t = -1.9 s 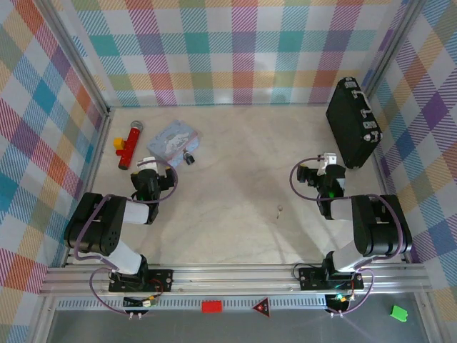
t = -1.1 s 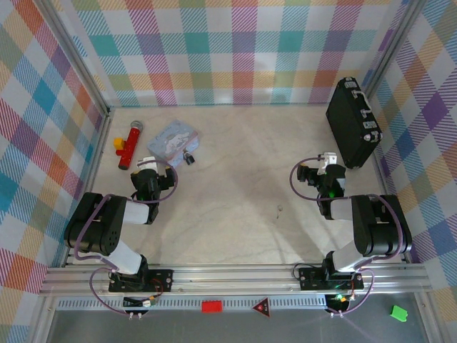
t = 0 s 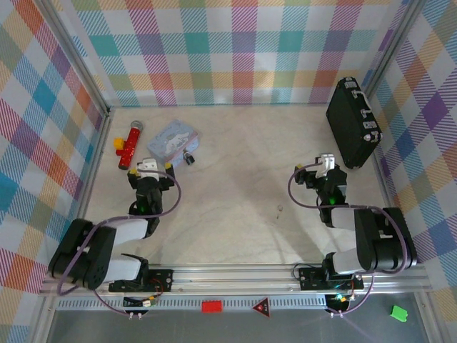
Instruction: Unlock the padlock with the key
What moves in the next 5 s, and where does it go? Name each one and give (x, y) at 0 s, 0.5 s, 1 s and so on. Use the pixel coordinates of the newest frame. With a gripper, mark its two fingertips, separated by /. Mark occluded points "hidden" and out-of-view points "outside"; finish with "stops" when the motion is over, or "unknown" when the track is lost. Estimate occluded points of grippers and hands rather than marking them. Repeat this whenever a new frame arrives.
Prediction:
small key with ring: (279, 211) (279, 211) (279, 211) (279, 211) (279, 211) (279, 211) (278, 212) (278, 212) hidden (243, 193) (233, 190)
robot's left gripper: (138, 168)/(164, 164) (120, 165)/(145, 152) (144, 188)/(167, 176) (168, 201)/(190, 198) (170, 199)/(192, 197) (170, 199)/(192, 198) (170, 198)/(192, 196) (169, 198)/(191, 196) (171, 197)/(192, 193) (193, 190)/(207, 183) (215, 189)/(225, 185)
robot's right gripper: (300, 165)/(324, 164) (303, 152)/(329, 150) (298, 168)/(320, 175) (272, 205)/(291, 207) (274, 207)/(285, 207) (277, 207)/(284, 207) (278, 209)/(282, 209) (279, 206)/(279, 206) (269, 195)/(269, 195) (244, 189)/(244, 189) (232, 186)/(232, 186)

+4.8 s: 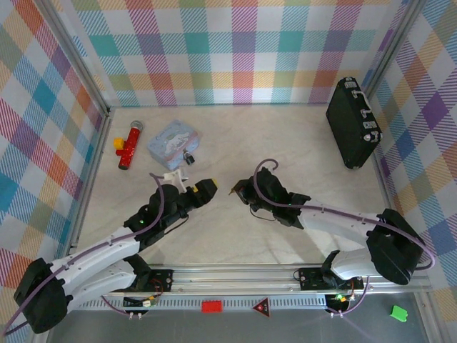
small key with ring: (233, 191) (233, 188) (231, 187) (229, 186) (227, 186) (225, 181) (228, 177) (236, 190) (237, 193) stops
robot's left gripper: (206, 187)/(216, 182) (221, 191)/(231, 188) (219, 190)/(228, 189) (223, 193)/(231, 193) (226, 191)/(226, 191) (219, 182)/(219, 182) (225, 181)/(225, 181) (233, 191)/(233, 191) stops
robot's right gripper: (235, 187)/(235, 187) (232, 186)/(232, 186) (233, 181)/(233, 181) (232, 180)/(232, 180) (231, 181)/(231, 181) (231, 170)/(241, 178) (246, 181)/(255, 179) (244, 186)/(248, 180) (242, 192)/(243, 186) (240, 196)/(240, 192) (240, 196)/(240, 194)

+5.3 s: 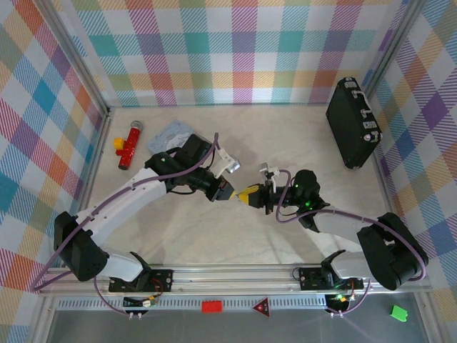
small key with ring: (236, 194) (247, 190) (255, 187) (257, 188) (259, 190) (260, 192) (261, 193) (261, 195) (257, 197) (251, 202) (248, 205)
light blue tin box: (173, 144) (173, 144) (173, 144) (173, 144) (172, 144) (173, 144) (176, 148) (180, 151) (191, 156) (205, 163) (211, 170)
robot's left gripper: (233, 193)/(233, 193) (211, 176)/(221, 183) (182, 171)/(201, 167) (181, 171)/(194, 164) (183, 163)/(194, 156) (184, 161)/(192, 156) (187, 159)/(189, 158) (192, 168)/(194, 167) (205, 176)/(207, 175) (216, 182)/(218, 182) (216, 200)/(219, 199)
robot's right gripper: (240, 196)/(240, 196) (243, 190)/(243, 190) (259, 190)/(259, 190) (261, 190)/(261, 190) (262, 193)/(262, 193) (262, 194)/(262, 194) (266, 197)/(266, 197) (265, 200)/(265, 200) (261, 198)/(261, 198) (254, 203)/(254, 203) (250, 206)/(250, 206)

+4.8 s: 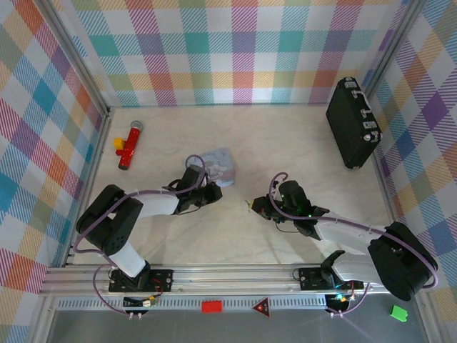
small key with ring: (248, 204) (247, 206) (246, 208) (243, 210) (240, 211) (236, 210) (233, 209) (231, 208) stops
small black padlock: hidden hidden hidden (210, 193) (210, 193) (211, 195) (214, 195) (218, 196) (222, 196) stops
light blue tin box: (211, 169) (210, 172) (208, 174) (207, 176) (207, 176) (208, 177) (210, 178) (213, 178) stops
robot's left gripper: (218, 194)/(220, 193) (209, 200)/(215, 198) (211, 196)/(215, 195) (210, 197)/(213, 196) (207, 200)/(212, 199) (210, 200)/(211, 199) (213, 198)/(214, 198) (218, 200)/(219, 200) (221, 198)/(221, 198) stops
robot's right gripper: (251, 206)/(251, 206) (250, 206)/(250, 206) (250, 208)/(250, 208) (245, 213)/(245, 213) (242, 212)/(242, 212) (239, 212)/(239, 212) (231, 211)/(231, 211) (230, 209)/(230, 209) (231, 208)/(231, 208) stops

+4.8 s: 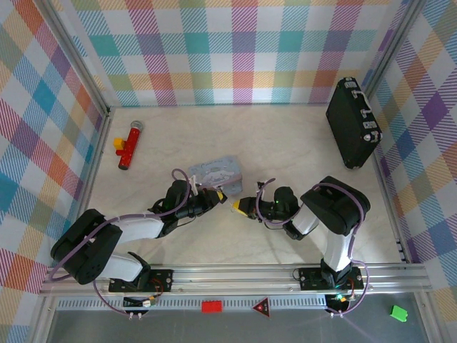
small key with ring: (231, 205) (231, 204) (231, 203) (231, 200) (231, 198) (232, 196) (233, 192) (233, 189) (235, 188) (235, 187) (234, 195)
small black padlock: (222, 196) (223, 194) (224, 193) (224, 191) (224, 190) (224, 189) (225, 186) (226, 183) (230, 185) (231, 184) (230, 190)
light blue tin box: (216, 179) (217, 178) (217, 178) (218, 178) (218, 178) (218, 178) (220, 179) (224, 181) stops
robot's left gripper: (220, 197)/(220, 196) (221, 195)/(222, 194) (222, 194)/(222, 193) (222, 192)/(222, 192) (222, 190)/(222, 190) (222, 190)/(223, 189) (223, 187)/(223, 187) (225, 184)/(226, 184) (229, 186)/(230, 186) (230, 185)/(230, 185) (230, 200)/(231, 200)
robot's right gripper: (234, 205)/(234, 205) (233, 204)/(233, 204) (233, 203)/(233, 203) (234, 200)/(234, 200) (234, 197)/(234, 197) (235, 194)/(235, 194) (235, 193)/(235, 193) (237, 189)/(237, 189) (238, 187)/(238, 187) (238, 186)/(238, 186) (243, 187)/(247, 189)

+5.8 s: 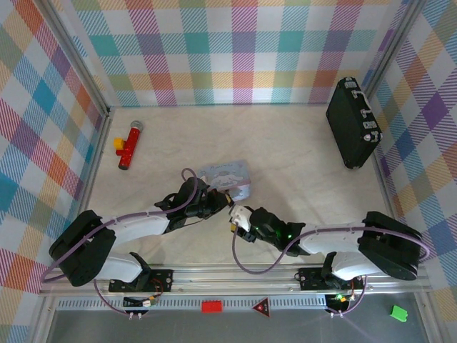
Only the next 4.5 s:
robot's left gripper: (227, 201)/(228, 200) (227, 200)/(228, 200) (227, 200)/(228, 200) (228, 199)/(229, 198) (228, 201)/(229, 200) (220, 199)/(226, 195) (195, 177)/(206, 173) (198, 183)/(208, 180) (198, 183)/(206, 179) (193, 183)/(202, 179)
robot's right gripper: (234, 224)/(240, 213) (233, 216)/(238, 208) (232, 209)/(235, 205) (234, 205)/(234, 205) (234, 208)/(234, 208) (235, 215)/(235, 215) (234, 214)/(241, 213) (234, 209)/(243, 208) (228, 207)/(238, 207) (224, 205)/(231, 205)

